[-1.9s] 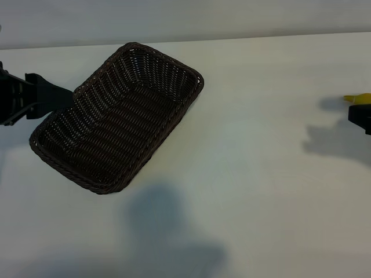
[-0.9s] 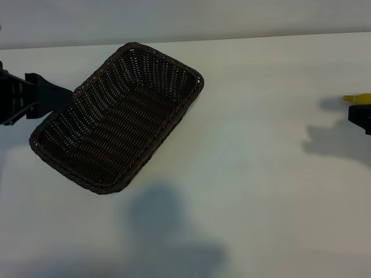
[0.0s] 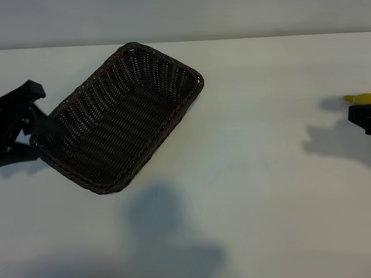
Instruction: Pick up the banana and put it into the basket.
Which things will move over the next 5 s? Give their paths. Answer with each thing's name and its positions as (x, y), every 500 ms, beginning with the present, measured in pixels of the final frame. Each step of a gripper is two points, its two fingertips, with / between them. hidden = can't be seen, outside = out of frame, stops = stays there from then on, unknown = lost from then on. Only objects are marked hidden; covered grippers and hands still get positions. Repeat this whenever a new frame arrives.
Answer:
dark brown wicker basket: (117, 118) (117, 118) (117, 118) (117, 118) (118, 117) (128, 116) (147, 114) (167, 113) (180, 121) (193, 130) (201, 137)
left gripper: (65, 131)/(42, 155) (62, 143)/(38, 170) (74, 153)/(54, 177) (80, 162)/(63, 183) (81, 166)/(69, 181) (83, 157)/(74, 166) (93, 143)/(83, 148) (104, 128)/(92, 131) (117, 131)/(105, 133) (131, 137)/(119, 139) (142, 137)/(118, 136)

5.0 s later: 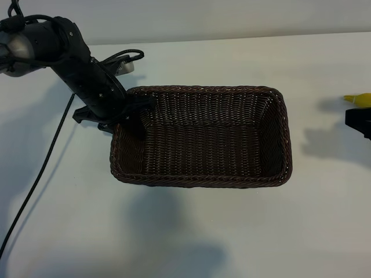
left gripper: (144, 139)/(120, 138) (121, 108)/(92, 108) (48, 92)/(15, 90) outside outside outside outside outside outside outside outside
right gripper: (346, 122)/(346, 112) (346, 122)/(346, 112) (346, 123)/(346, 112) (345, 123)/(346, 112) (345, 123)/(346, 112) (345, 123)/(346, 112) (344, 123)/(345, 113) (360, 113)/(360, 103) (369, 107)/(369, 97) outside outside

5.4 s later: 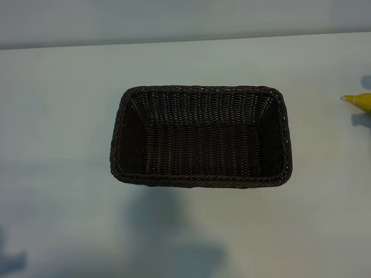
yellow banana: (361, 101) (364, 78) (353, 66) (290, 78) (223, 93) (215, 106) (211, 120) (207, 133) stops
right gripper: outside outside (368, 101)/(359, 76) (307, 113)/(299, 91) (241, 126)/(233, 107) (227, 122)/(225, 106) (218, 115)/(222, 103) (209, 109)/(218, 101) (302, 67)/(331, 61) outside outside

